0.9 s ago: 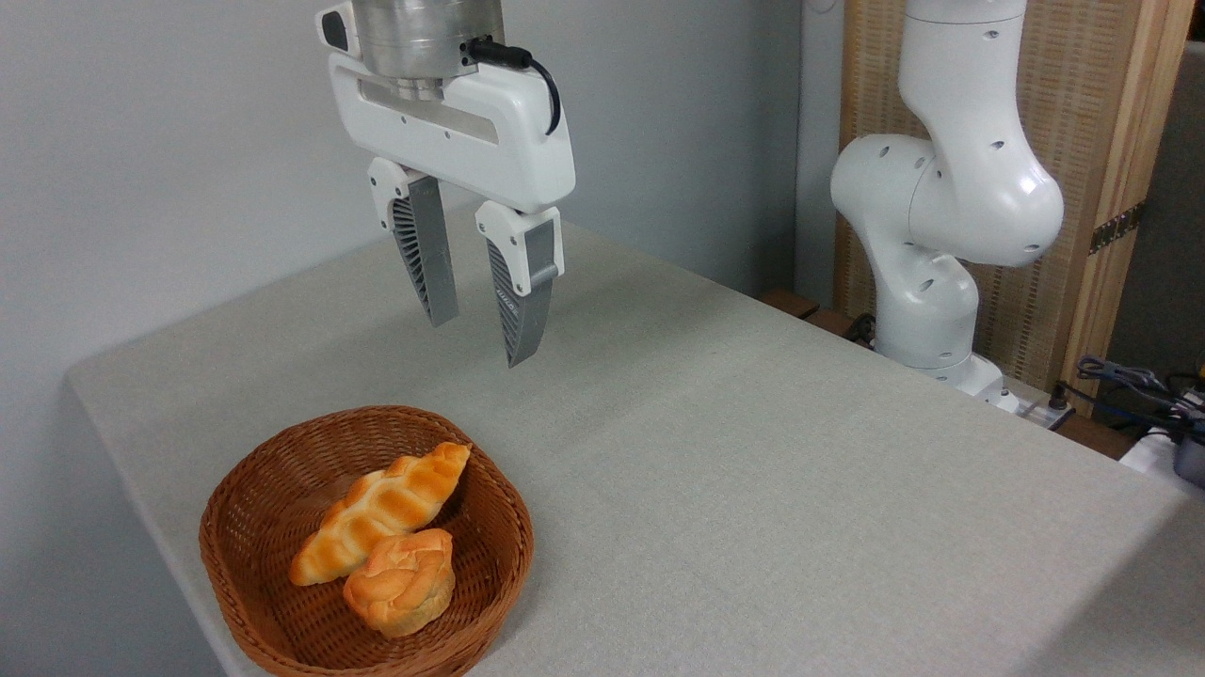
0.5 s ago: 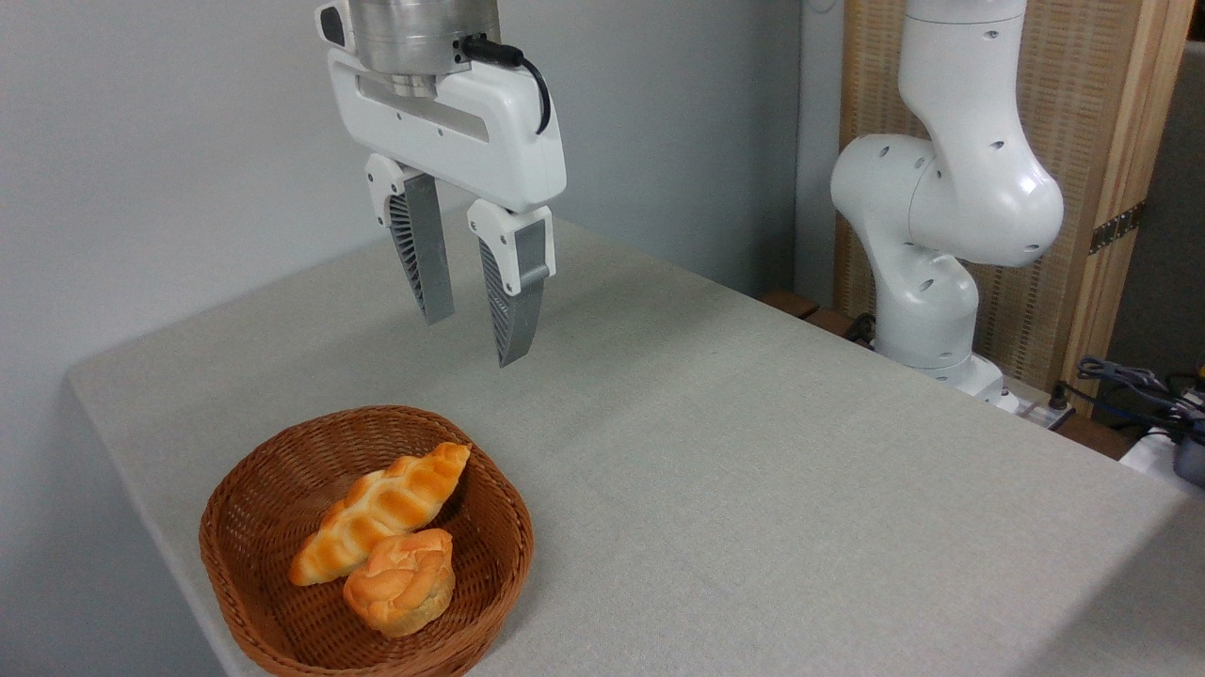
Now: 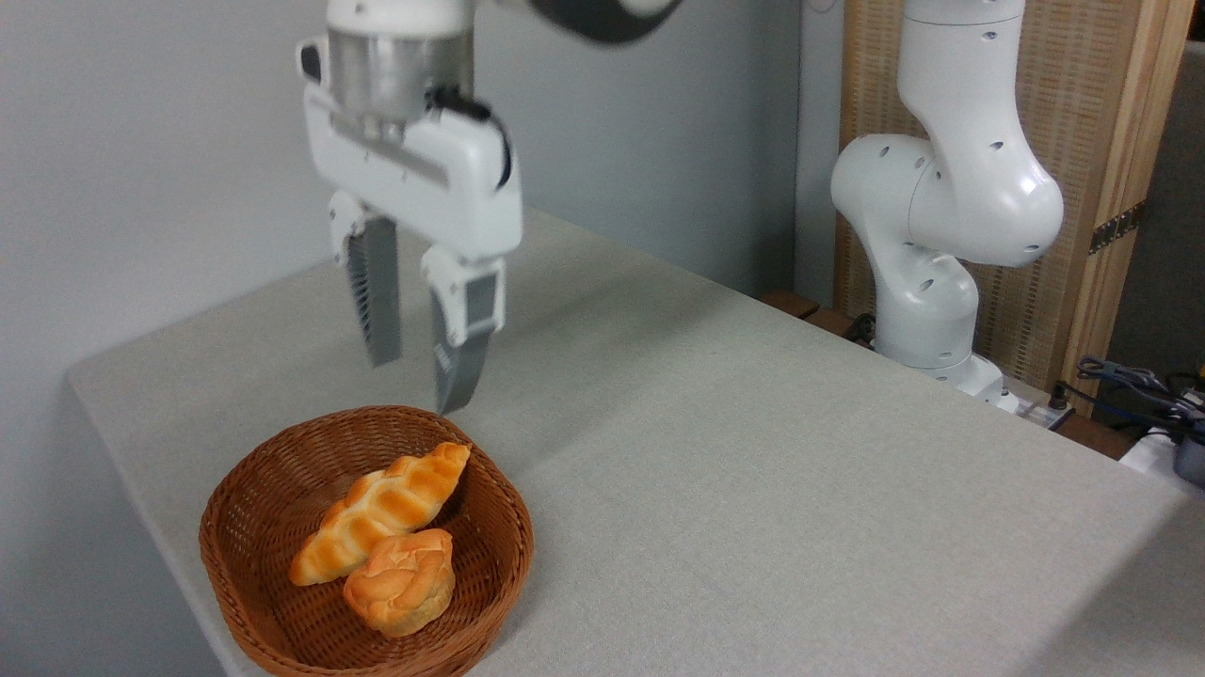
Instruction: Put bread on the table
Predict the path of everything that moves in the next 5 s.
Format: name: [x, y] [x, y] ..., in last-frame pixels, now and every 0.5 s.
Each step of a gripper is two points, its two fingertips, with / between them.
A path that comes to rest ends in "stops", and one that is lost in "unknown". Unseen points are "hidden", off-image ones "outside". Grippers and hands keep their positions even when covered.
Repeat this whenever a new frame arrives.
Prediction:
long golden ridged bread: [378, 512] [378, 512] [378, 512] [378, 514] [376, 515] [366, 464] [464, 394] [554, 369] [561, 386] [595, 408] [616, 421]
robot gripper: [384, 363]/[452, 410] [382, 427]/[437, 479] [384, 464]/[429, 515] [391, 474]/[426, 512] [394, 480]/[421, 507] [378, 423]/[403, 445] [468, 355]/[490, 374] [554, 336]/[573, 354] [549, 342]/[580, 375] [519, 322]/[567, 367] [438, 310]/[496, 357]

